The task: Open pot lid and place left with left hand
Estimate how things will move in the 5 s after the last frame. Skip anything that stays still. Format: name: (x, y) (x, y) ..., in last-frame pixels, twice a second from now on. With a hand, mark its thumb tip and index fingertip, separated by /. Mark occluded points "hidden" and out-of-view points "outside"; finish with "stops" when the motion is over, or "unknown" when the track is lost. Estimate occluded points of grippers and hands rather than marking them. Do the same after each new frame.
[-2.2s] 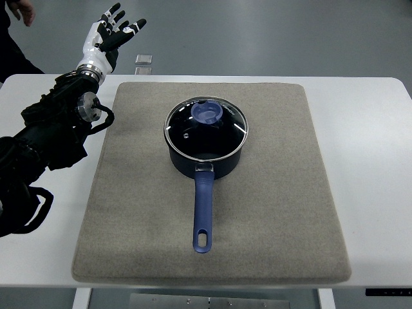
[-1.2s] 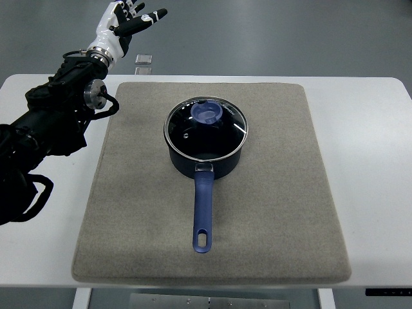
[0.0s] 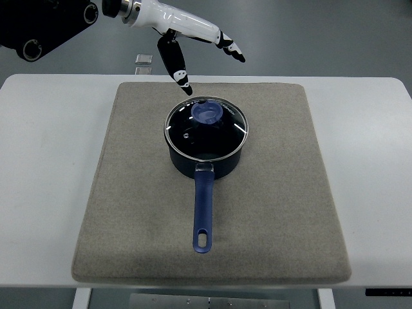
white and black robot hand: (190, 93)/(244, 61) (168, 89)/(225, 71) (173, 99)/(229, 80) (172, 113)/(227, 95) (177, 120)/(231, 104) (182, 125)/(236, 109) (181, 126)/(234, 111) (179, 127)/(231, 113) (181, 127)/(233, 114) (183, 127)/(235, 115) (185, 129)/(234, 118)

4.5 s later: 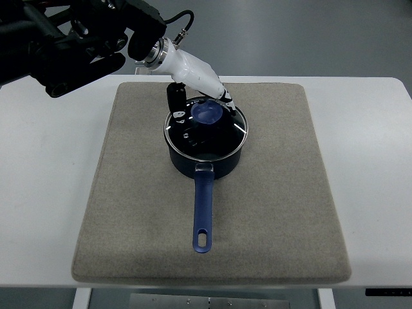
glass lid with blue knob: (206, 128) (206, 128) (205, 128) (205, 129) (205, 128) (202, 126) (201, 122) (201, 107) (183, 75) (148, 67) (126, 94)
white and black robot hand: (183, 127)/(235, 115) (185, 129)/(234, 118) (187, 129)/(233, 119) (190, 128)/(231, 120) (193, 128)/(231, 120) (195, 125)/(227, 119) (198, 120)/(225, 116) (199, 105)/(224, 100) (183, 74)/(202, 66) (149, 65)/(165, 55) (128, 91)/(143, 82)

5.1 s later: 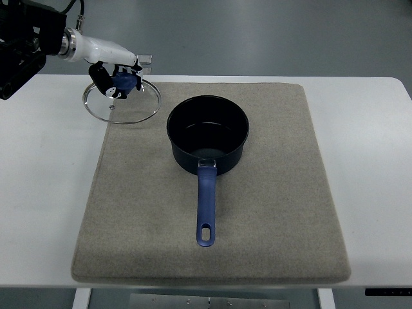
glass lid with blue knob: (122, 100) (130, 115) (136, 122) stops
white and black robot hand: (124, 97)/(139, 89) (132, 114)/(148, 106) (138, 122)/(153, 113) (141, 122)/(154, 114) (140, 124)/(153, 116) (142, 125)/(163, 109) (143, 126)/(173, 101) (155, 84)/(178, 43) (128, 23)/(127, 1) (70, 1)/(49, 0) (50, 0)/(28, 0)

